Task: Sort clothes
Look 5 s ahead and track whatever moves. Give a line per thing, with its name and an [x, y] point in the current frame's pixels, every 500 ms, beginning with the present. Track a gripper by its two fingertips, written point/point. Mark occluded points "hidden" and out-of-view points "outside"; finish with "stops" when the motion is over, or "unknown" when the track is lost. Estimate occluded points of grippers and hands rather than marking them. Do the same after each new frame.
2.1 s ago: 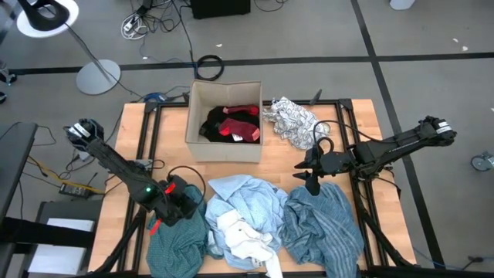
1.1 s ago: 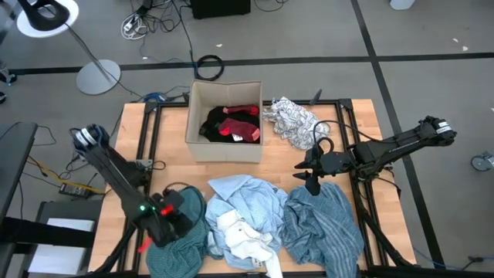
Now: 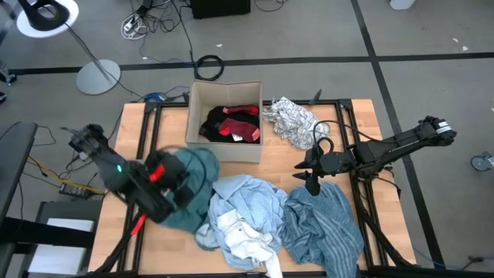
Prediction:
dark green checked shirt: [188, 195] [204, 134] [211, 111] [217, 116] [225, 145] [225, 146] [226, 146] [227, 145] [228, 145] [231, 139] [230, 128]
robot's left gripper: [190, 171]/[190, 171] [198, 96]/[198, 96] [176, 9]/[176, 9] [213, 65]/[213, 65] [229, 113]/[232, 116] [223, 113]/[226, 118] [201, 143]/[205, 148] [201, 162]/[206, 165] [223, 163]/[225, 165] [243, 141]/[243, 141] [215, 62]/[215, 62]

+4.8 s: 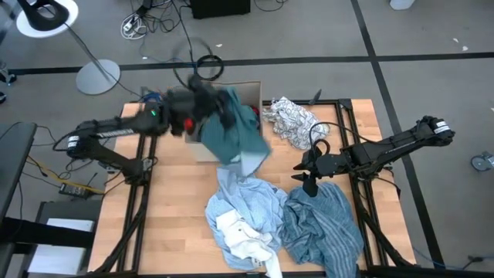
dark green checked shirt: [235, 131] [224, 122] [225, 130] [225, 131] [225, 131] [225, 131] [225, 132] [225, 132] [225, 134] [226, 129] [227, 124]
robot's left gripper: [232, 88]/[232, 88] [205, 61]/[205, 61] [228, 99]/[230, 101] [215, 102]/[219, 106] [221, 118]/[225, 121] [227, 126]/[231, 128] [227, 124]/[231, 127] [218, 117]/[222, 119] [221, 139]/[225, 141] [220, 143]/[224, 145] [219, 118]/[223, 120]

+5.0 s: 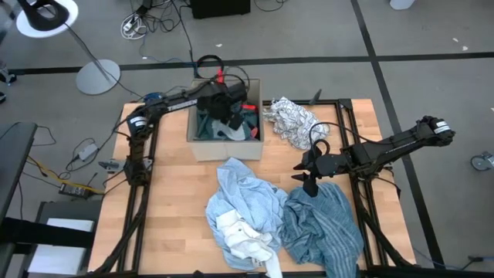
blue striped shirt: [322, 227] [322, 227] [322, 227] [322, 227] [322, 227] [322, 227] [322, 227] [322, 227] [319, 228] [316, 220] [297, 185]
robot's left gripper: [219, 118]/[223, 120] [216, 104]/[220, 108] [211, 137]/[215, 142] [205, 164]/[209, 168] [212, 179]/[213, 184] stops
robot's right gripper: [292, 177]/[294, 169] [292, 177]/[294, 169] [293, 180]/[295, 172] [292, 180]/[293, 172] [304, 166]/[306, 158] [306, 166]/[309, 158] [311, 182]/[316, 167] [315, 204]/[320, 187] [312, 222]/[317, 207] [312, 201]/[313, 200] [304, 165]/[304, 165]

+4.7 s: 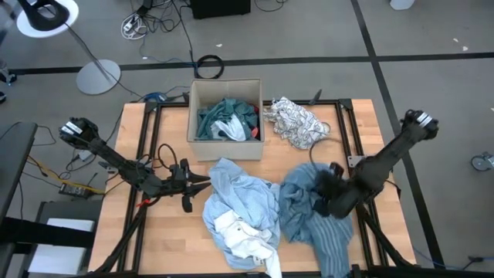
blue striped shirt: [316, 215] [284, 166] [252, 117] [220, 68] [227, 97] [227, 117] stops
robot's right gripper: [311, 188]/[312, 188] [295, 147]/[295, 147] [261, 92]/[261, 92] [225, 34]/[225, 34] [229, 75]/[229, 74] [224, 114]/[224, 113] [225, 129]/[228, 123] [231, 102]/[236, 93] [221, 89]/[228, 80] [213, 94]/[214, 93] [238, 81]/[240, 76]

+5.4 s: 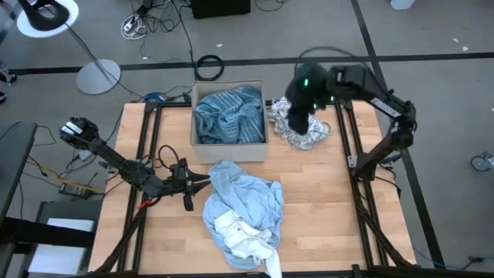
light blue shirt: [243, 214] [243, 214] [243, 214] [238, 211] [233, 203] [234, 173] [231, 142] [241, 97] [239, 72] [227, 92] [233, 120]
white cloth: [248, 240] [248, 240] [248, 240] [244, 237] [244, 230] [258, 208] [267, 194] stops
robot's right gripper: [285, 119]/[287, 113] [281, 172]/[281, 166] [265, 195]/[263, 184] [246, 203]/[243, 186] [236, 179]/[236, 178] [237, 146]/[237, 145] [234, 109]/[235, 107] [248, 39]/[249, 37] [247, 15]/[247, 14] [225, 37]/[226, 36] [254, 73]/[255, 72]

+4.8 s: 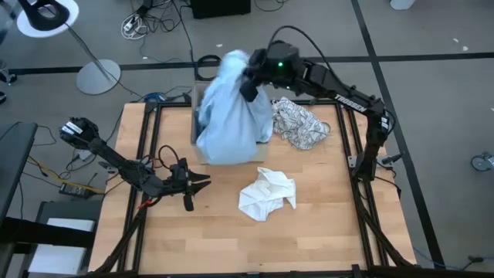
light blue shirt: [233, 114] [234, 129] [233, 129] [232, 128] [231, 128] [229, 127] [229, 122] [230, 120] stops
robot's right gripper: [241, 67]/[242, 66] [236, 110]/[237, 109] [218, 126]/[219, 125] [220, 124]/[221, 122] [220, 99]/[224, 93] [226, 129]/[229, 122] [228, 122]/[233, 118] [230, 123]/[234, 119] [241, 97]/[245, 91] [277, 109]/[281, 103] [293, 129]/[298, 125]

